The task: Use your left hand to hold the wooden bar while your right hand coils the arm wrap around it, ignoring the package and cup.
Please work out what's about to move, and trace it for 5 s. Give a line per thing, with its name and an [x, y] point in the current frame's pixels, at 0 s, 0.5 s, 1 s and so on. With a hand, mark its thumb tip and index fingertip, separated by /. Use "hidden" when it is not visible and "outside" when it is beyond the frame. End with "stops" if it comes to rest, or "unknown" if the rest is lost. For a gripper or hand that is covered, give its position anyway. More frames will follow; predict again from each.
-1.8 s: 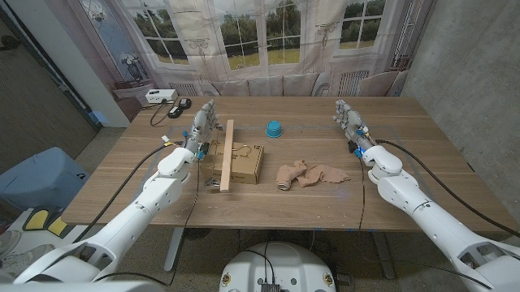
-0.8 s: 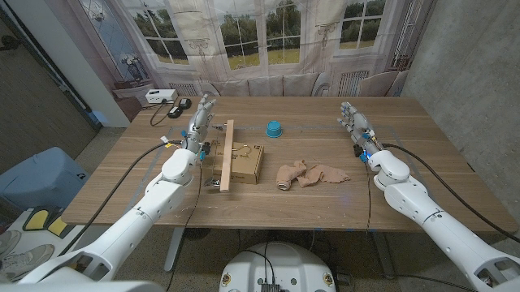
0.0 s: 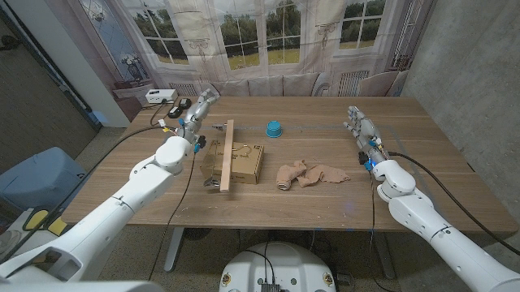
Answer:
left robot hand: [209, 109]/[210, 91] [206, 105]/[211, 85] [207, 103]/[215, 90] [207, 102]/[219, 96] [207, 100]/[221, 100] [206, 99]/[220, 101] [208, 101]/[220, 102] [211, 105]/[221, 105] [217, 113]/[226, 109] [224, 126]/[231, 116] [225, 129]/[237, 119]
right robot hand: [344, 123]/[350, 108] [348, 126]/[354, 110] [349, 126]/[356, 111] [350, 127]/[357, 112] [350, 128]/[358, 112] [351, 128]/[359, 113] [353, 128]/[361, 113] stops

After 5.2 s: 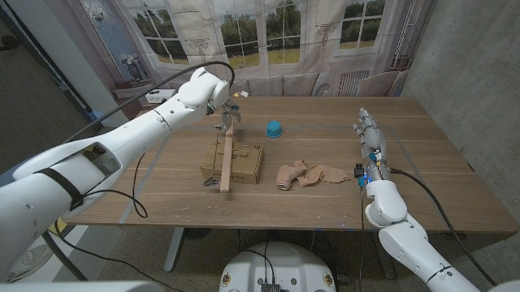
wooden clip hanger: [225, 156] [225, 156] [225, 156] [225, 156] [226, 156] [229, 157] [241, 157] [250, 156] [255, 155] [262, 151] [265, 143]
left robot hand: [226, 130]/[239, 120] [228, 130]/[241, 122] [230, 131]/[244, 123] [227, 131]/[241, 124] [224, 133]/[239, 126] [225, 136]/[238, 132] [226, 139]/[238, 134] [226, 141]/[238, 135] [226, 143]/[238, 136] [228, 143]/[240, 136] [232, 135]/[245, 128]

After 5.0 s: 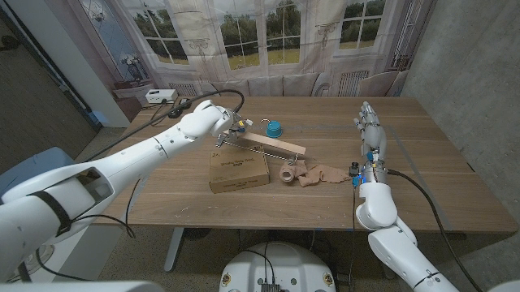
wooden clip hanger: [265, 143] [266, 133] [273, 124] [277, 116] [281, 108] [284, 102] [283, 101] stops
left robot hand: [232, 135]/[245, 128] [240, 127]/[249, 118] [245, 120]/[253, 109] [249, 116]/[255, 103] [252, 111]/[257, 98] [255, 108]/[259, 93] [254, 108]/[258, 93] stops
right robot hand: [354, 119]/[365, 102] [357, 121]/[366, 104] [360, 128]/[364, 109] [348, 133]/[354, 118] [336, 138]/[344, 126] [323, 143]/[333, 133] [307, 148]/[317, 135] [294, 154]/[305, 138] [284, 158]/[296, 139] [276, 161]/[287, 139] [269, 166]/[278, 142]

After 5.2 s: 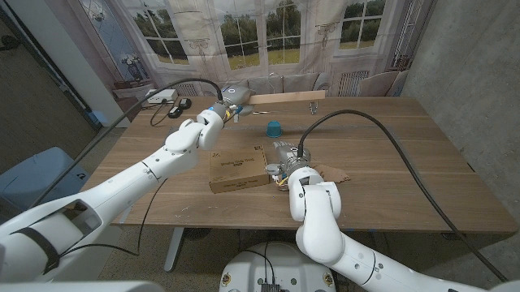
beige elastic arm wrap: [309, 174] [309, 174] [309, 174] [309, 174] [309, 174] [309, 174] [309, 174] [310, 173] [312, 170] [314, 163] [319, 153]
right robot hand: [266, 169]/[275, 144] [271, 176]/[278, 149] [273, 182]/[279, 156] [275, 183]/[281, 161] [275, 183]/[283, 162] [275, 183]/[285, 163] [276, 183]/[286, 164] [280, 180]/[289, 160] [284, 171]/[299, 151] [291, 158]/[313, 140] [301, 141]/[328, 126]

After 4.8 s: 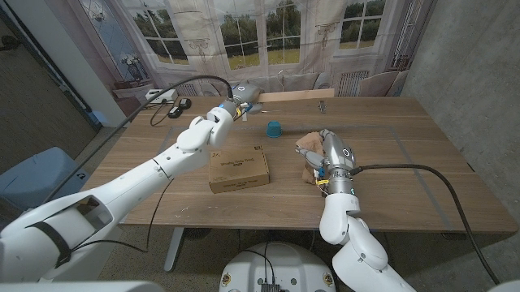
wooden clip hanger: [287, 97] [289, 98] [292, 99] [296, 101] [299, 103] [303, 104] [305, 105] [308, 107] [311, 108] [314, 109] [319, 109]
beige elastic arm wrap: [317, 157] [323, 148] [337, 141] [346, 129] [350, 112] [351, 96] [349, 84] [355, 80] [361, 76] [363, 72] [359, 67]
left robot hand: [261, 107]/[263, 91] [263, 107]/[266, 91] [266, 107]/[268, 91] [268, 108]/[270, 92] [271, 109]/[273, 93] [275, 110]/[276, 94] [277, 110]/[279, 96] [279, 111]/[281, 96] [281, 112]/[282, 97] [284, 112]/[286, 98] [288, 113]/[291, 99]
right robot hand: [297, 149]/[322, 132] [309, 130]/[338, 117] [325, 110]/[358, 101] [337, 91]/[375, 82] [338, 66]/[379, 55] [338, 39]/[380, 27] [339, 10]/[383, 0] outside outside outside outside

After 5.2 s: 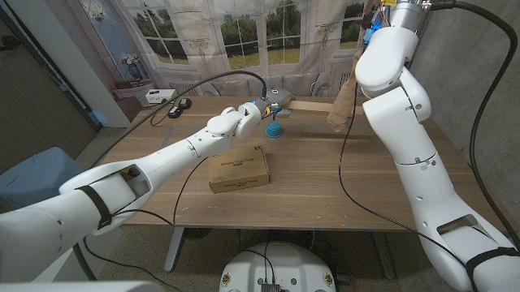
wooden clip hanger: [321, 109] [325, 110] [328, 113] [329, 114] [330, 115] [333, 118] [335, 120] [333, 107] [331, 97] stops
beige elastic arm wrap: [357, 65] [354, 69] [355, 70] [360, 75] [364, 86] [369, 91] [371, 88] [371, 84] [372, 84] [370, 86] [369, 88]
left robot hand: [290, 113]/[293, 99] [294, 113]/[299, 98] [297, 115]/[302, 100] [296, 116]/[302, 101] [296, 117]/[302, 102] [297, 120]/[303, 105] [299, 123]/[305, 108] [298, 116]/[301, 100] [296, 109]/[297, 93] stops
right robot hand: outside outside outside outside outside [392, 0]/[414, 0] outside [387, 10]/[410, 10] [390, 29]/[411, 31] [396, 39]/[416, 43] [403, 49]/[421, 54]

